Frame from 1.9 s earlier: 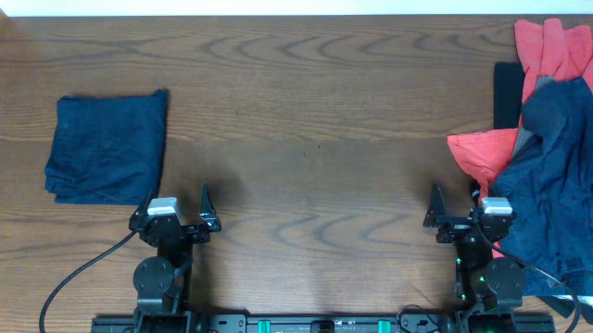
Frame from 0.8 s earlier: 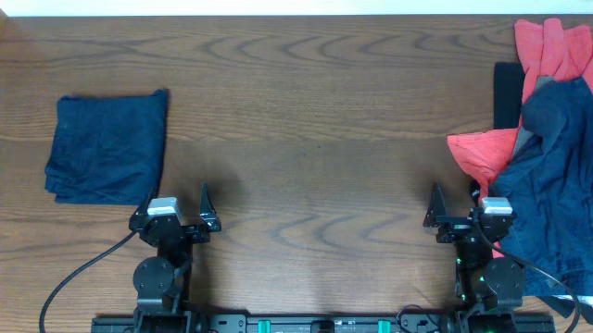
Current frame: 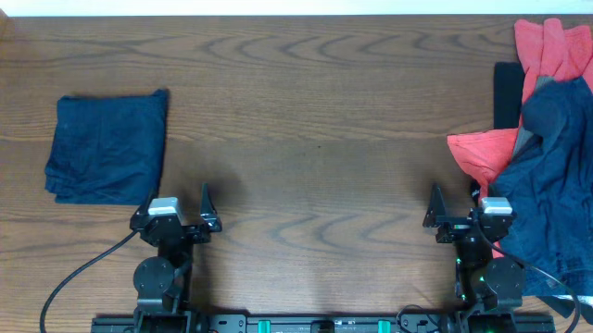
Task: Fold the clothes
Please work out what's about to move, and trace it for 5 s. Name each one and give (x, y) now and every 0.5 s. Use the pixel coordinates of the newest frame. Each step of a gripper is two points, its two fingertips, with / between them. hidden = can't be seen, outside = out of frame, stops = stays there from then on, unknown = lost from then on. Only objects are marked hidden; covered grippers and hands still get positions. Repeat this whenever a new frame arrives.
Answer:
navy blue shorts: (558, 192) (558, 192) (558, 192) (558, 192) (558, 192) (558, 192) (528, 174) (442, 169) (405, 166) (402, 165) (384, 162)
robot's left gripper: (157, 189)/(206, 186) (174, 190)/(220, 191) (177, 182)/(223, 181) (177, 185)/(223, 182) (177, 188)/(223, 184) (177, 189)/(223, 185) (177, 189)/(223, 185) (177, 189)/(223, 185) (183, 188)/(228, 185) (225, 193)/(262, 184) (281, 223)/(313, 211)
robot's right gripper: (436, 185)/(487, 185) (434, 187)/(483, 188) (446, 173)/(496, 179) (430, 161)/(479, 163) (470, 164)/(514, 181) (509, 185)/(518, 190) (478, 151)/(478, 151) (342, 143)/(343, 143) (327, 165)/(365, 161) (426, 155)/(469, 170) (452, 167)/(495, 187)

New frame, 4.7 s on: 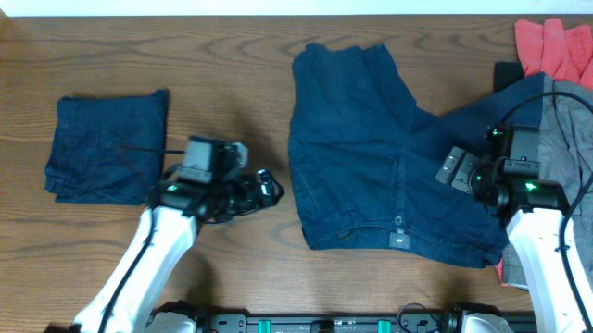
navy blue shorts: (400, 165) (373, 161) (346, 157) (319, 154) (319, 154) (319, 154) (319, 153) (303, 138) (286, 127) stops
robot's left gripper: (250, 203)/(284, 193) (296, 229)/(324, 219) (304, 235)/(305, 234) (177, 159)/(210, 133) (246, 228)/(262, 220) (297, 270)/(332, 255) (315, 274)/(331, 265) (290, 264)/(290, 263) (214, 224)/(230, 205) (223, 233)/(245, 208) (230, 220)/(233, 217)
robot's right gripper: (446, 163)/(489, 182) (452, 169)/(495, 188) (451, 171)/(495, 189) (449, 173)/(493, 190) (448, 175)/(492, 192) (448, 175)/(492, 192) (448, 177)/(492, 194) (447, 177)/(492, 194) (439, 180)/(481, 197) (426, 181)/(458, 208) (418, 187)/(443, 214)

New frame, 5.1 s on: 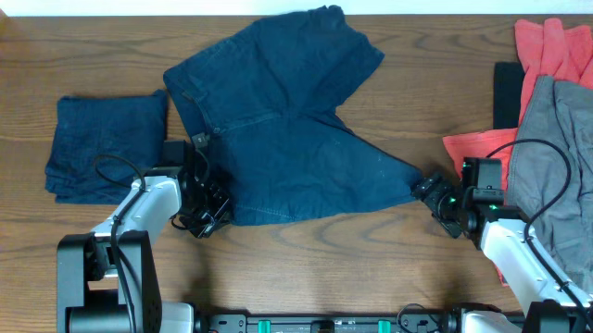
navy blue shorts: (283, 128) (281, 130) (280, 133) (282, 136) (288, 139) (294, 144) (300, 148) stops
robot's left gripper: (231, 219)/(231, 218) (230, 224)/(231, 223) (229, 231)/(230, 230) (230, 236)/(230, 235) (247, 247)/(248, 246) (244, 253)/(244, 253) (222, 220)/(223, 219) (204, 177)/(205, 176) (172, 188)/(195, 149) (191, 214)/(219, 181) (197, 220)/(225, 189)
robot's right gripper: (415, 187)/(438, 213) (409, 198)/(425, 218) (407, 195)/(420, 211) (411, 204)/(411, 204) (462, 167)/(462, 167) (489, 150)/(489, 150) (425, 81)/(425, 81) (381, 67)/(381, 67) (371, 73)/(412, 76) (379, 110)/(422, 114) (380, 118)/(422, 121)

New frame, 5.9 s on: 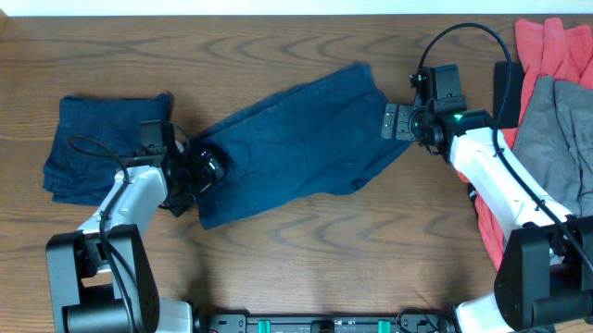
navy blue shorts: (298, 146) (291, 157) (284, 167) (276, 178) (259, 196) (272, 194) (294, 189) (302, 192) (308, 193) (310, 193) (314, 191)
robot's left gripper: (194, 198)/(224, 173) (207, 186)/(215, 180) (220, 213)/(220, 213) (208, 181)/(209, 180) (206, 162)/(207, 161) (227, 169)/(227, 169) (273, 166)/(274, 166) (314, 164)/(315, 164) (329, 162)/(330, 161) (334, 160)/(335, 160) (325, 158)/(353, 144)
robot's right gripper: (387, 119)/(430, 122) (384, 123)/(427, 125) (376, 113)/(376, 113) (282, 179)/(282, 179) (237, 219)/(238, 218) (341, 165)/(342, 165) (351, 193)/(351, 193) (354, 196)/(354, 196) (354, 196)/(354, 196) (355, 197)/(355, 197) (407, 136)/(417, 137)

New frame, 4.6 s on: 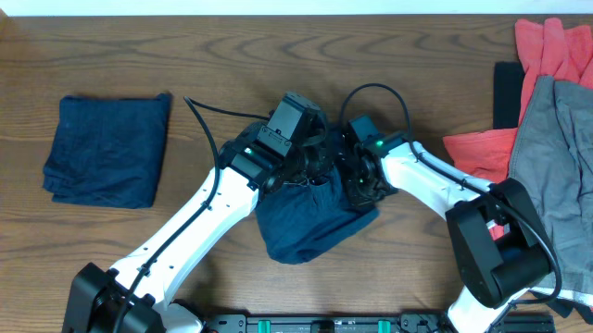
navy blue shorts: (310, 193) (314, 191) (315, 191) (314, 196) (314, 198) (315, 195) (317, 196) (330, 198) (263, 132) (187, 132) (111, 132)
folded navy garment: (108, 151) (108, 151) (108, 151) (108, 151) (108, 151) (108, 151) (108, 151) (108, 151) (108, 151) (100, 158) (92, 166)
robot's left gripper: (333, 161)/(336, 159) (322, 149)/(351, 137) (259, 124)/(286, 111) (259, 174)/(285, 161) (273, 227)/(297, 216) (246, 173)/(287, 171) (252, 174)/(284, 174) (301, 189)/(303, 189) (238, 123)/(240, 123) (97, 101)/(98, 100) (60, 139)/(63, 136)
robot's right gripper: (360, 199)/(361, 199) (404, 134)/(415, 134) (350, 193)/(357, 191) (357, 233)/(364, 231) (379, 165)/(384, 165) (377, 177)/(395, 176) (374, 189)/(392, 189) (374, 189)/(391, 189) (375, 191)/(392, 190) (377, 194)/(394, 194) (377, 196)/(395, 196)

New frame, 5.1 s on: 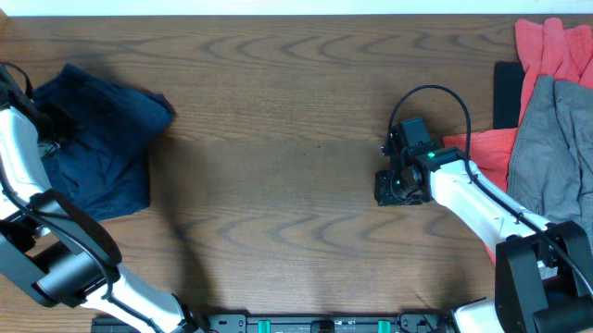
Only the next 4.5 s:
robot's left gripper: (52, 147)/(70, 129) (29, 163)/(58, 124) (48, 144)/(51, 139) (84, 196)/(94, 183) (77, 148)/(100, 123) (196, 117)/(243, 112) (190, 168)/(239, 167) (174, 168)/(226, 166) (166, 194)/(217, 189) (166, 195)/(217, 190)
robot's right gripper: (377, 196)/(395, 196) (381, 194)/(399, 194) (382, 194)/(399, 194) (383, 197)/(401, 197) (375, 189)/(400, 188) (377, 164)/(408, 167) (406, 175)/(448, 187) (437, 172)/(484, 186) (447, 200)/(495, 217) (447, 208)/(494, 225)

